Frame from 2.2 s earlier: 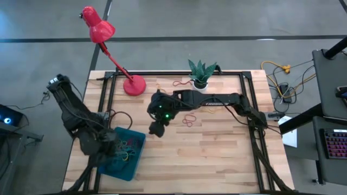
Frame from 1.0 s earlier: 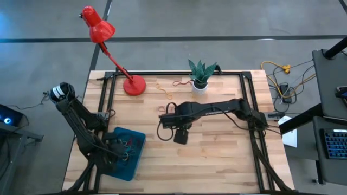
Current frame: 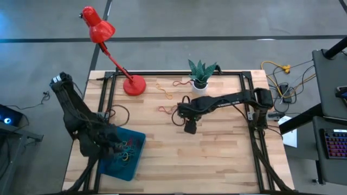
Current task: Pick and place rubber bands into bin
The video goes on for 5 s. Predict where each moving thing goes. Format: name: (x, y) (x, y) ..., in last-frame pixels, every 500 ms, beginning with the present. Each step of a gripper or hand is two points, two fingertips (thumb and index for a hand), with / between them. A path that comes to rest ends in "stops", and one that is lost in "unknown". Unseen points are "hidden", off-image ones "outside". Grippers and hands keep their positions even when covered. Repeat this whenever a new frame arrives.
red rubber band: hidden hidden hidden hidden hidden (151, 123) (148, 123) (149, 125) (149, 125) (149, 125) (135, 139)
robot's left gripper: (122, 143)/(123, 151) (122, 142)/(123, 149) (123, 143)/(125, 150) (123, 142)/(124, 149) (123, 142)/(124, 149) (128, 129)/(130, 137) (132, 120)/(134, 129) (142, 118)/(145, 128) (152, 117)/(154, 124) (153, 120)/(153, 120) (128, 138)/(128, 138)
robot's right gripper: (188, 124)/(190, 118) (187, 125)/(188, 119) (188, 126)/(189, 121) (187, 127)/(187, 125) (172, 131)/(172, 131) (152, 123)/(152, 123) (149, 124)/(149, 124) (149, 125)/(149, 125) (149, 125)/(149, 125) (151, 126)/(151, 126) (156, 127)/(158, 122)

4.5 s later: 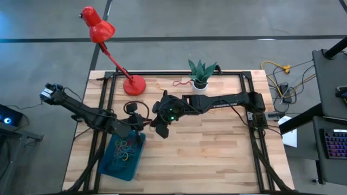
red rubber band: (149, 125) (135, 139) (127, 146) (126, 147) (125, 147) stops
red rubber band: hidden hidden hidden hidden (168, 109) (168, 109) (168, 109) (168, 109) (168, 109) (168, 109) (158, 111)
robot's left gripper: (153, 120)/(153, 120) (128, 138)/(128, 138) (120, 148)/(120, 151) (122, 150)/(124, 157) (127, 143)/(130, 150) (134, 119)/(137, 125) (157, 102)/(158, 108) (168, 110)/(167, 115) (168, 108)/(167, 113) (167, 109)/(166, 114) (162, 115)/(162, 115)
robot's right gripper: (151, 126)/(151, 126) (156, 127)/(158, 122) (162, 123)/(163, 115) (169, 118)/(168, 110) (174, 111)/(174, 104) (181, 111)/(183, 104) (198, 117)/(201, 109) (212, 126)/(215, 118) (218, 122)/(223, 116) stops

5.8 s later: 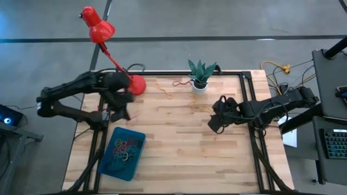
red rubber band: (132, 114) (120, 133) (122, 140) (123, 145) stops
robot's left gripper: (131, 118)/(131, 118) (120, 133)/(120, 133) (119, 142)/(119, 144) (148, 101)/(148, 108) (161, 86)/(160, 90) (165, 87)/(164, 90) (165, 89)/(164, 93) (166, 87)/(165, 90) (164, 92)/(164, 93) (165, 96)/(165, 96) (170, 91)/(170, 92)

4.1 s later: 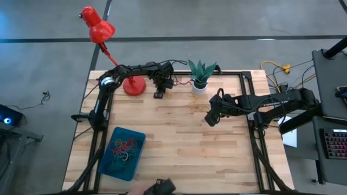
yellow rubber band: (164, 92) (164, 92) (164, 92) (164, 92) (164, 92) hidden hidden (143, 101) (135, 122) (129, 137) (128, 141)
hand on the left: (149, 193)/(150, 187) (152, 194)/(154, 189) (154, 194)/(156, 190) (154, 194)/(156, 190) (153, 194)/(156, 191) outside outside outside outside outside outside
robot's left gripper: (164, 93)/(164, 93) (168, 92)/(168, 92) (170, 90)/(170, 93) (172, 91)/(171, 94) (170, 92)/(170, 95) (168, 96)/(168, 96) (166, 98)/(166, 98) (160, 94)/(160, 94) (127, 114)/(127, 114) (116, 143)/(116, 143) (118, 154)/(118, 154)

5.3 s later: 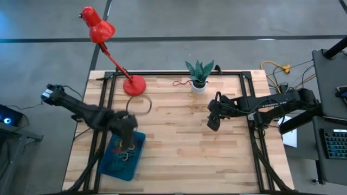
hand on the left: outside outside (162, 194)/(165, 189) (159, 194)/(162, 188) (158, 193)/(151, 187) (170, 192)/(163, 189) (169, 192)/(164, 189) outside outside outside outside
robot's left gripper: (135, 134)/(135, 134) (164, 92)/(166, 96) (181, 80)/(182, 85) (177, 81)/(177, 86) (171, 66)/(173, 72) (177, 64)/(180, 68) (174, 75)/(177, 79) (174, 82)/(177, 84) (178, 81)/(181, 83) (178, 85)/(180, 87) (176, 82)/(179, 83)

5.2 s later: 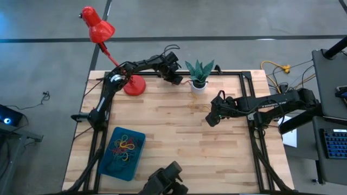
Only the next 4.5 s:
red rubber band: (183, 83) (181, 84) (172, 87) (169, 97) (169, 97) (169, 97) (169, 97) (169, 99) (166, 101) (151, 107)
robot's left gripper: (174, 82)/(178, 83) (171, 87)/(174, 88) (162, 98)/(166, 100) (173, 95)/(175, 98) (167, 91)/(170, 94) (166, 95)/(170, 98) (168, 99)/(171, 103) (167, 104)/(168, 107) (168, 106)/(168, 106) (156, 103)/(156, 103)

